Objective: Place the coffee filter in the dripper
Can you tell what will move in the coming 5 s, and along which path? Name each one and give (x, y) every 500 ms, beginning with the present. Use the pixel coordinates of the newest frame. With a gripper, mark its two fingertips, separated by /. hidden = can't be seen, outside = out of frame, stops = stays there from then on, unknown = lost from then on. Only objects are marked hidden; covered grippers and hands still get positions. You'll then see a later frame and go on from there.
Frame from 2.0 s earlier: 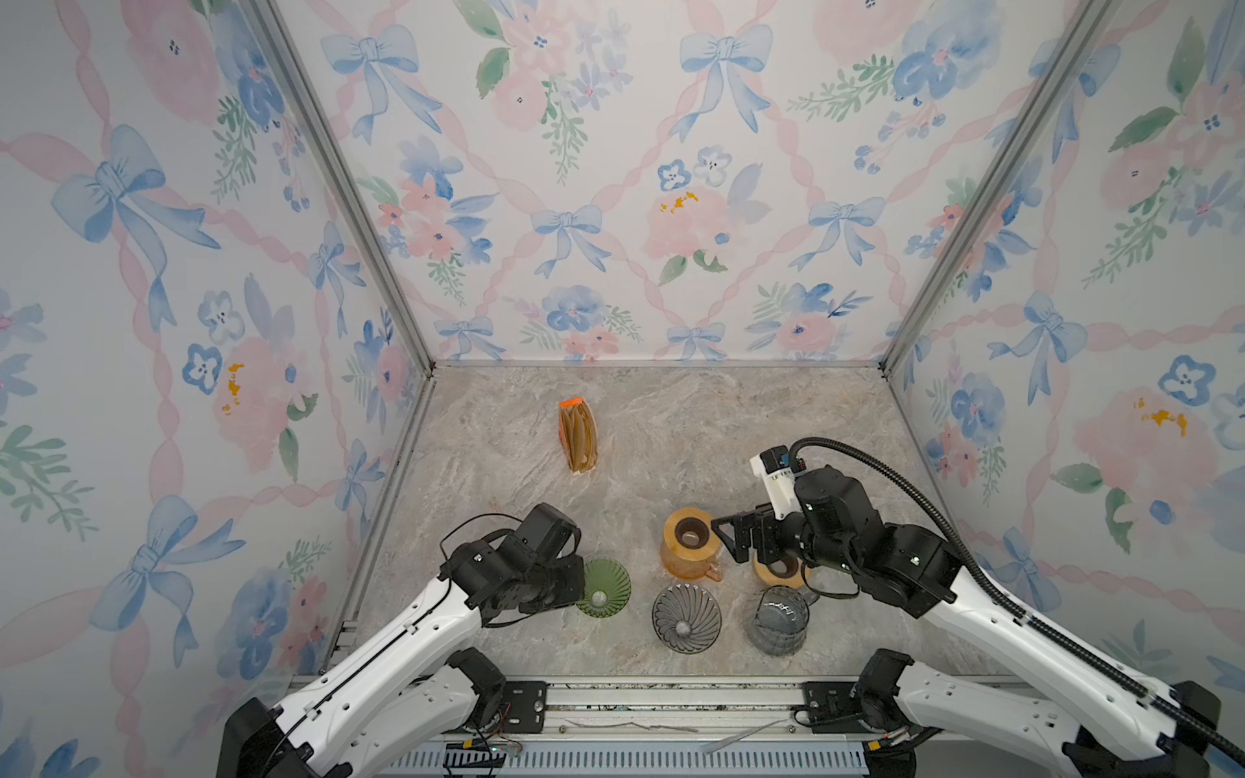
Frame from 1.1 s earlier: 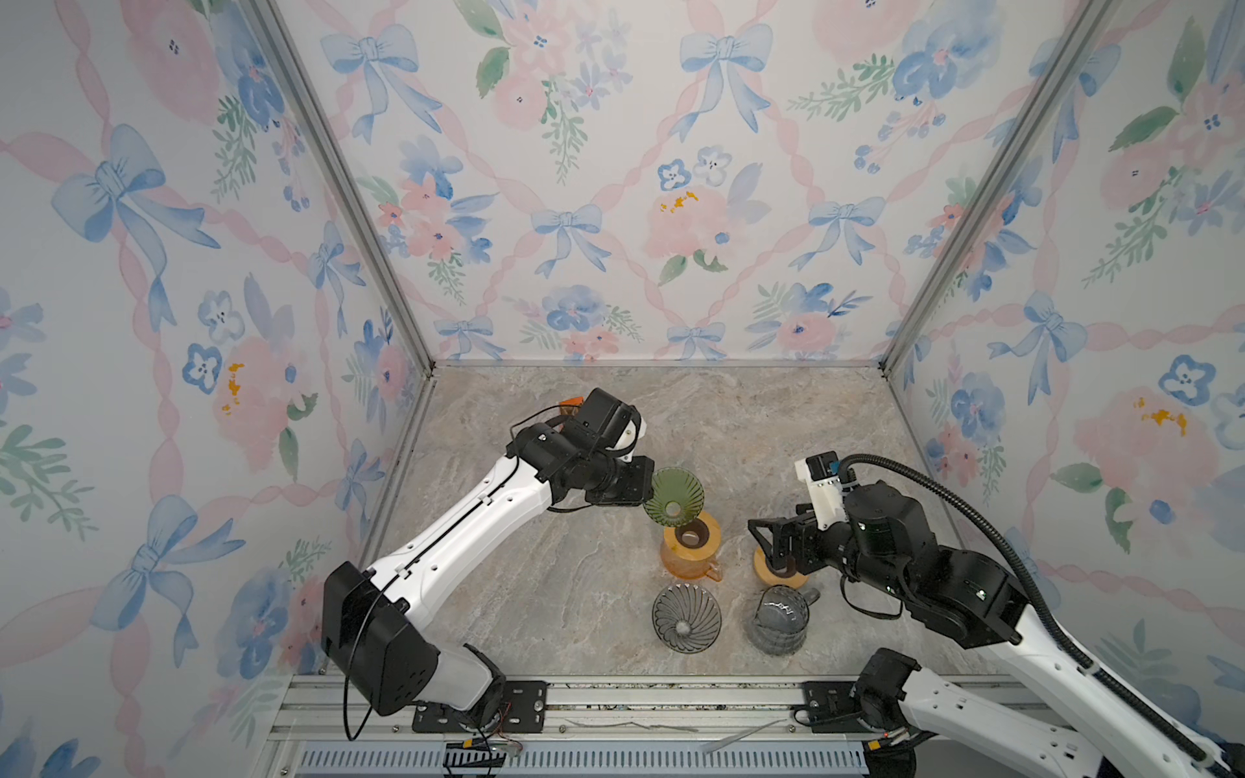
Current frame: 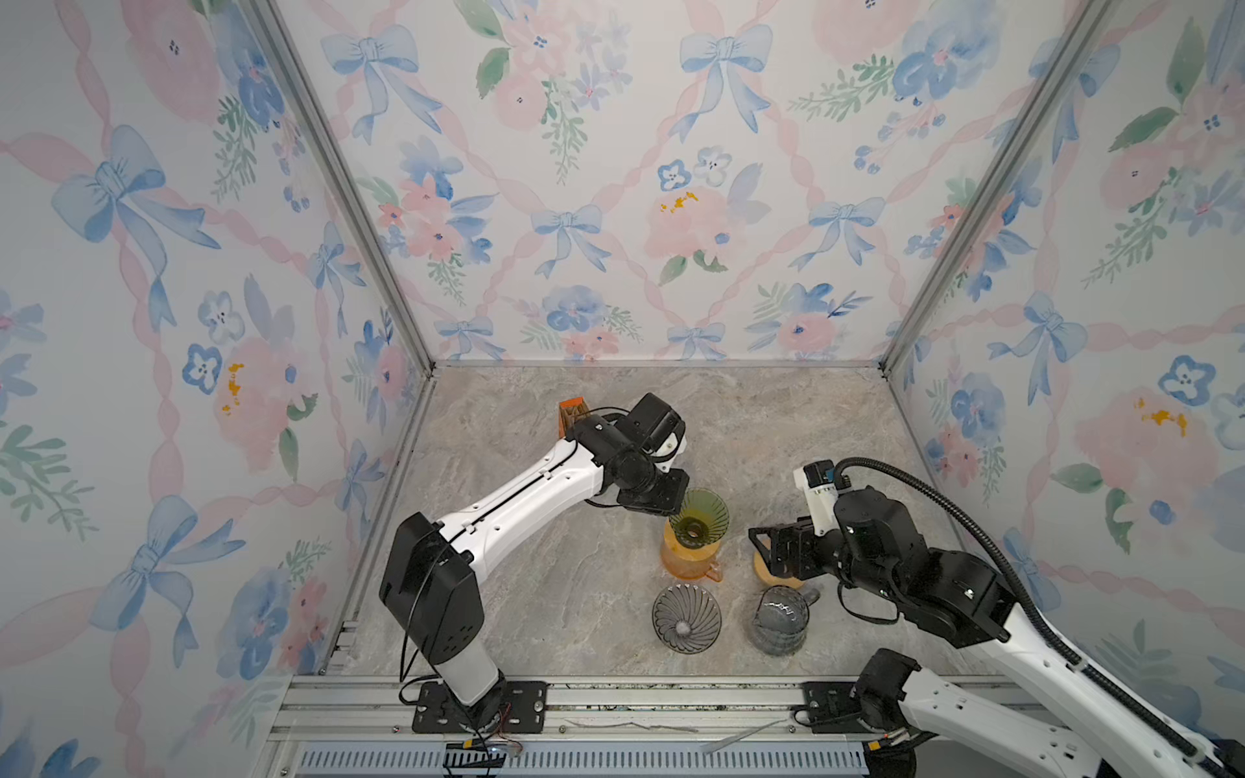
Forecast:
robot's left gripper: (678, 510)/(679, 511) (678, 511)/(680, 511) (678, 513)/(680, 514) (674, 516)/(682, 517) (661, 500)/(681, 503) (665, 500)/(681, 504) (667, 502)/(681, 505) (666, 501)/(679, 505) (663, 500)/(680, 505) (624, 466)/(644, 470) (592, 450)/(606, 454)
robot's right gripper: (750, 532)/(797, 522) (748, 532)/(795, 523) (749, 532)/(795, 523) (747, 532)/(794, 524) (741, 533)/(789, 524) (724, 529)/(747, 528) (721, 520)/(733, 522) (720, 522)/(726, 523) (718, 521)/(727, 522) (733, 508)/(749, 509) (740, 512)/(781, 504)

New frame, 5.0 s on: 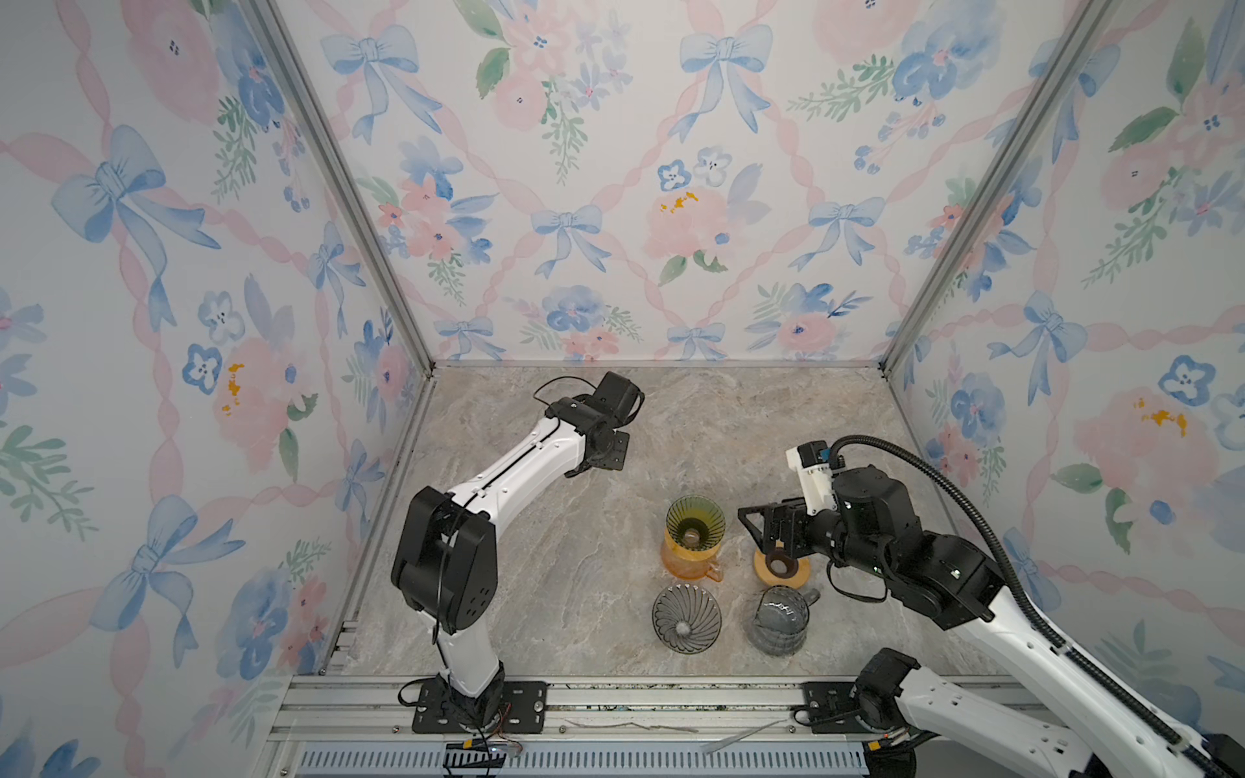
brown paper coffee filter: hidden hidden hidden (582, 436) (582, 436) (583, 436) (585, 439) (605, 459) (637, 488) (662, 514) (678, 523)
robot's left gripper: (592, 450)/(606, 454) (574, 415)/(583, 417) (575, 414)/(581, 416) (573, 412)/(579, 413) (572, 414)/(575, 415) (572, 413)/(574, 414) (570, 407)/(572, 408) (577, 404)/(578, 404) (622, 444)/(624, 444) (657, 485)/(659, 486) (675, 495)/(677, 495)

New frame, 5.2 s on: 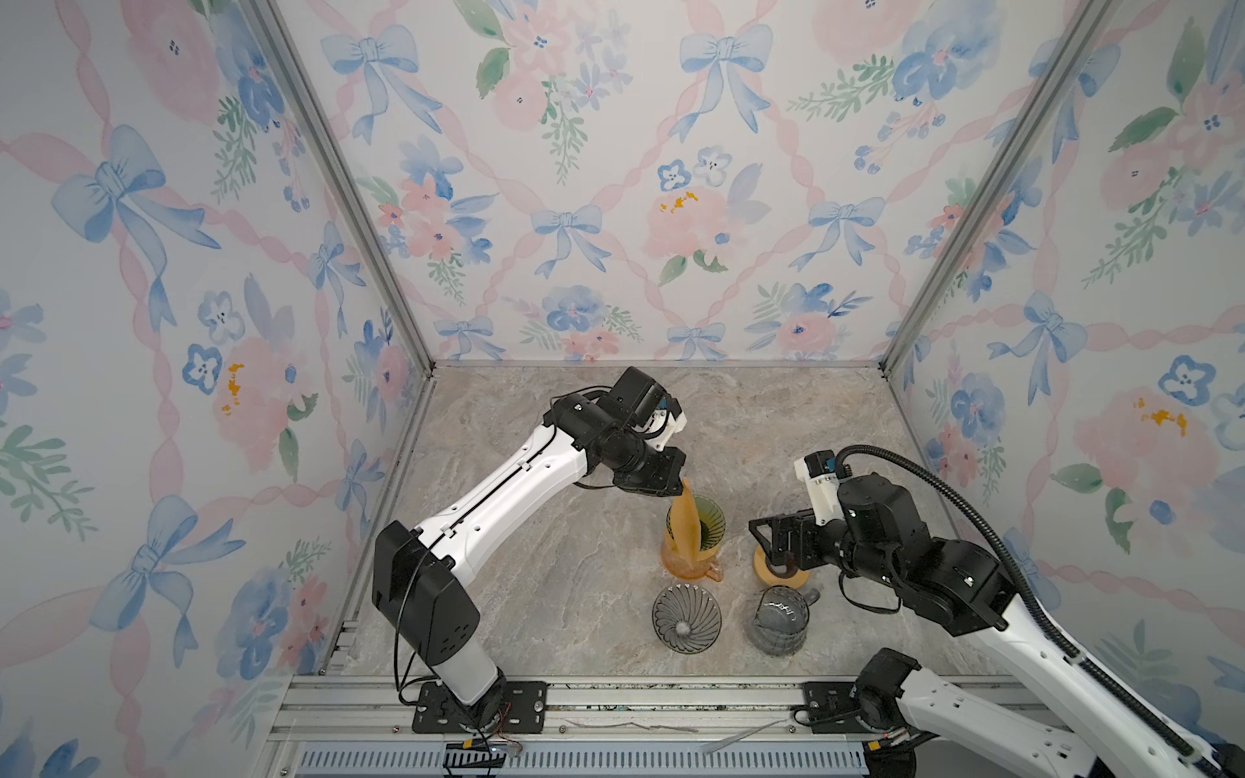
robot's left gripper: (681, 492)/(683, 492) (676, 489)/(694, 491) (645, 488)/(685, 499) (617, 517)/(668, 529) (627, 520)/(677, 527) (633, 514)/(682, 518) stops
robot's right gripper: (750, 525)/(796, 516) (732, 527)/(779, 514) (714, 525)/(761, 509) (685, 522)/(733, 503) (687, 521)/(738, 504) (709, 514)/(762, 500) (716, 512)/(769, 502) (717, 513)/(769, 501) (707, 519)/(757, 508) stops

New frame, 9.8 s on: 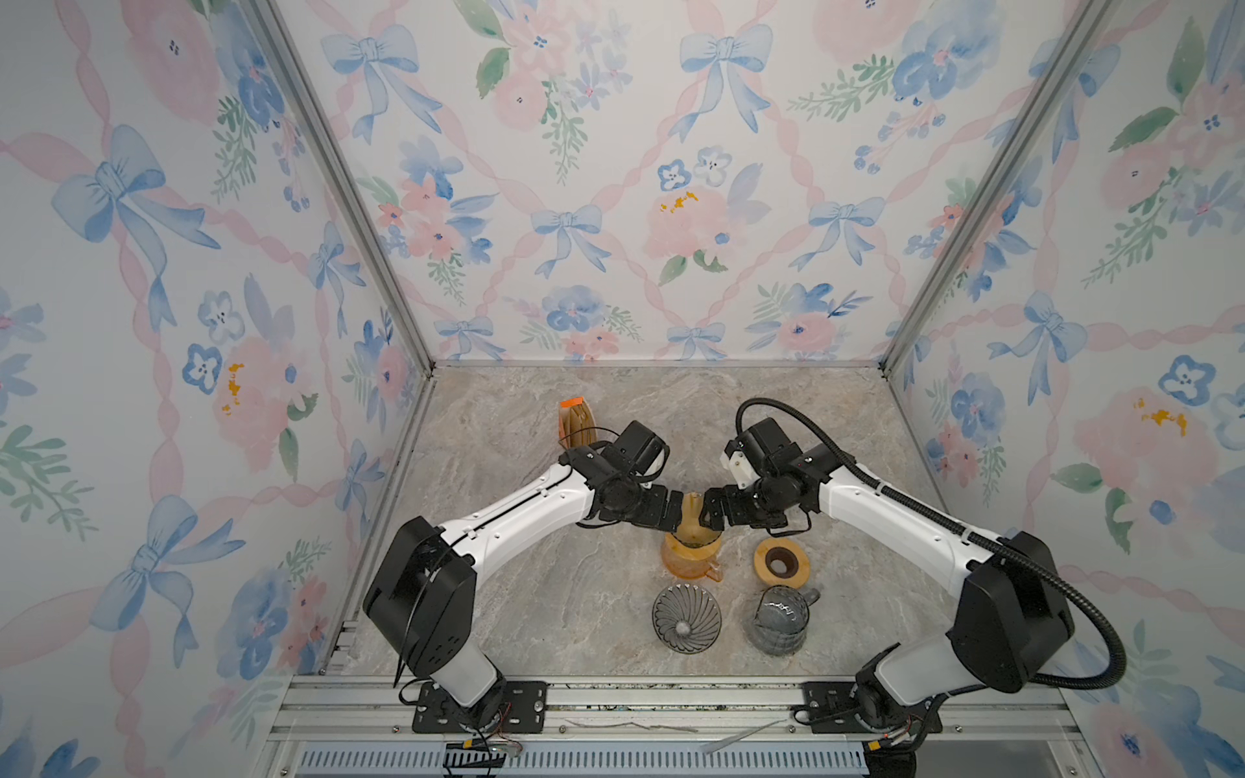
robot's right gripper: (702, 521)/(745, 520) (702, 517)/(745, 516) (693, 519)/(733, 518) (698, 510)/(739, 513) (699, 520)/(738, 522) (700, 512)/(739, 514) (704, 511)/(743, 512) (731, 514)/(768, 510) (790, 559)/(820, 561) (800, 601)/(822, 603) (798, 612)/(814, 614)

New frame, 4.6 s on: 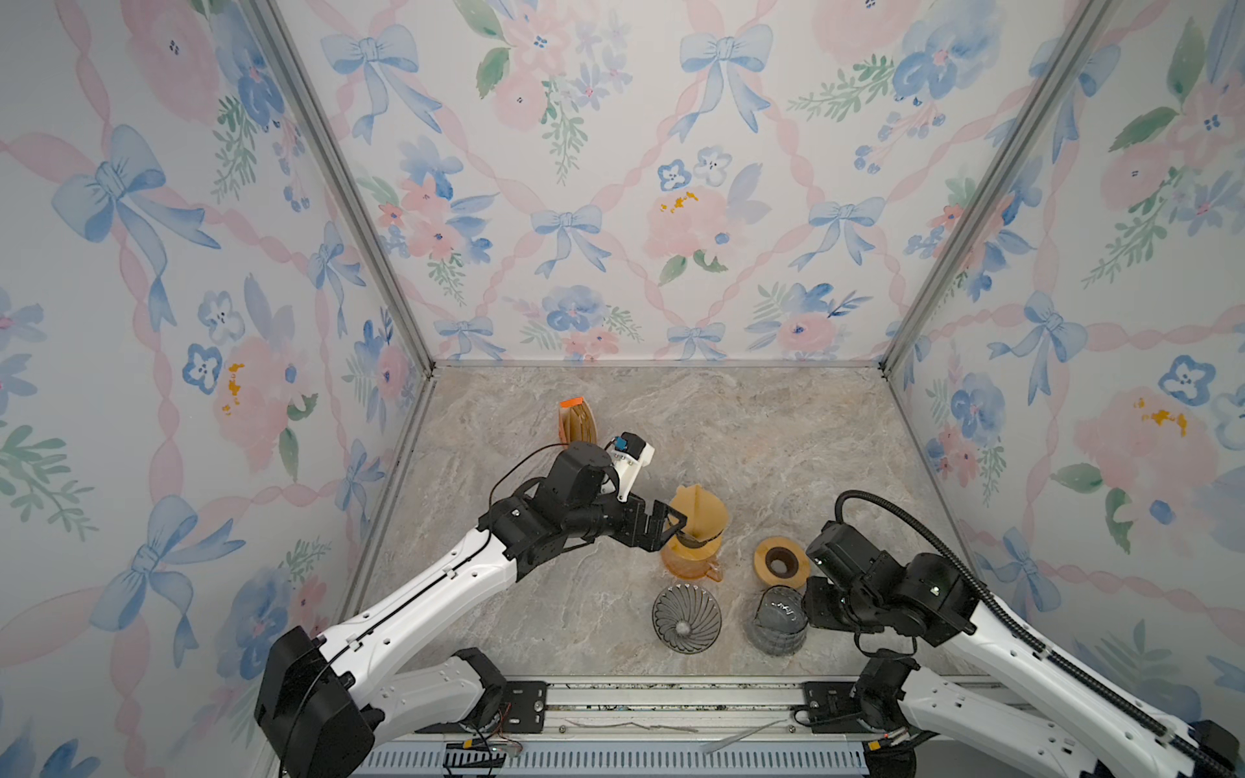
grey glass carafe: (780, 619) (779, 619) (779, 619) (780, 617) (783, 603) (783, 584) (758, 581) (714, 587) (676, 584) (652, 583) (627, 588)
robot's left gripper: (644, 504)/(684, 520) (644, 505)/(684, 521) (643, 507)/(684, 523) (643, 508)/(683, 524) (643, 508)/(683, 524) (642, 506)/(682, 523) (634, 499)/(675, 515) (620, 509)/(656, 528) (614, 538)/(642, 550) (604, 530)/(634, 541) (566, 509)/(599, 514)
robot's right gripper: (802, 606)/(823, 608) (796, 612)/(811, 614) (797, 612)/(805, 614) (800, 612)/(806, 613) (810, 595)/(816, 595) (807, 575)/(812, 575) (783, 558)/(788, 557) (730, 566)/(735, 564) (693, 556)/(697, 554) (678, 559)/(682, 556) (647, 567)/(651, 564)

